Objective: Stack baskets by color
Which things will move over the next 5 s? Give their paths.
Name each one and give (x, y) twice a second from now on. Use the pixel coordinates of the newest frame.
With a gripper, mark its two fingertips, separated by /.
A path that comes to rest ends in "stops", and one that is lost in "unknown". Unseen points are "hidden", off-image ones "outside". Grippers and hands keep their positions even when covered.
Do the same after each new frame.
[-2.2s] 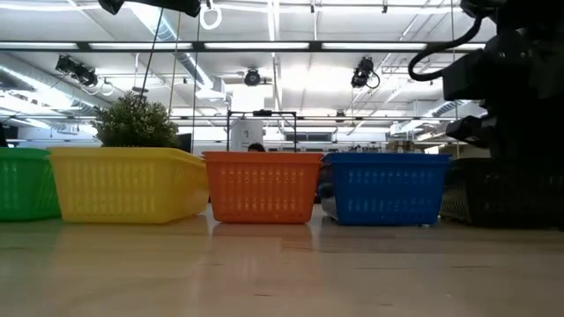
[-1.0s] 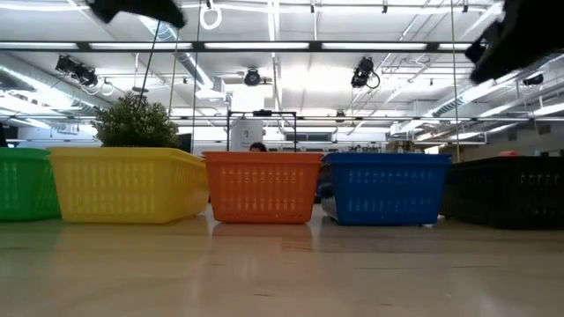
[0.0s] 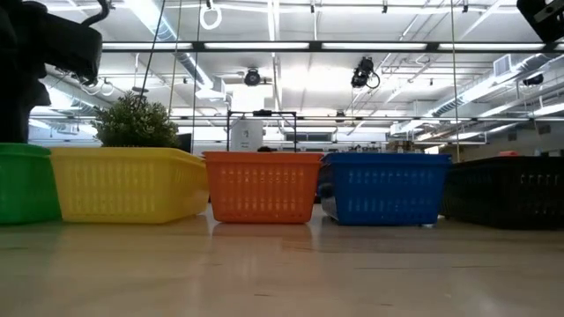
robot's left gripper: (16, 165)/(16, 165) (11, 160)/(10, 161) (32, 148)/(32, 148) (17, 185)/(17, 186) (26, 144)/(26, 144) outside outside outside (6, 142)/(6, 142) (45, 158)/(45, 158) outside

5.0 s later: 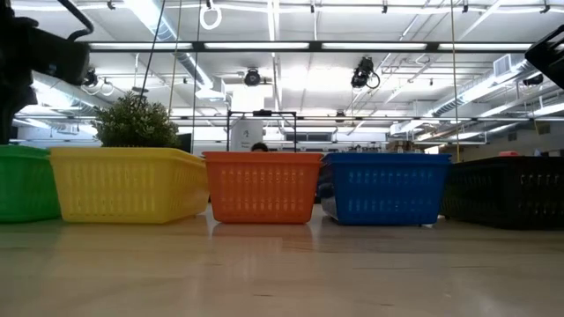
stack of yellow baskets: (130, 184) (130, 184) (130, 184) (145, 185) stops
stack of blue baskets: (383, 188) (383, 188) (383, 188) (390, 188) stops
robot's left gripper: outside (79, 95)/(79, 95) (159, 163)/(159, 163) (214, 174)/(214, 174) (211, 134)/(211, 134) (161, 117)/(161, 117) (160, 113)/(160, 113) (137, 96)/(137, 96) (145, 80)/(145, 80) (145, 81)/(145, 81) (142, 87)/(141, 86)
robot's right gripper: outside outside (382, 123)/(382, 123) (418, 169)/(417, 169) (438, 98)/(438, 98) (490, 58)/(490, 58) (478, 55)/(478, 55) (477, 56)/(477, 56) (478, 54)/(478, 54) (464, 62)/(464, 62) (444, 95)/(444, 95)

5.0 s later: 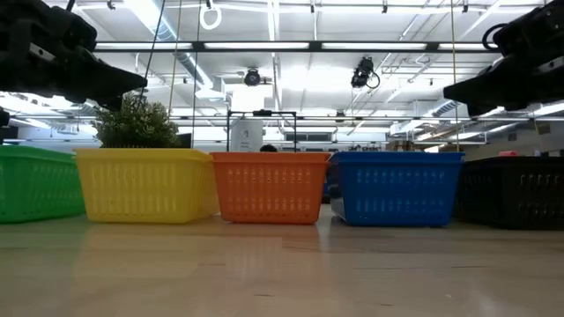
robot's right gripper: (444, 95)/(444, 95) (471, 60)/(470, 60) (450, 73)/(450, 73) stops

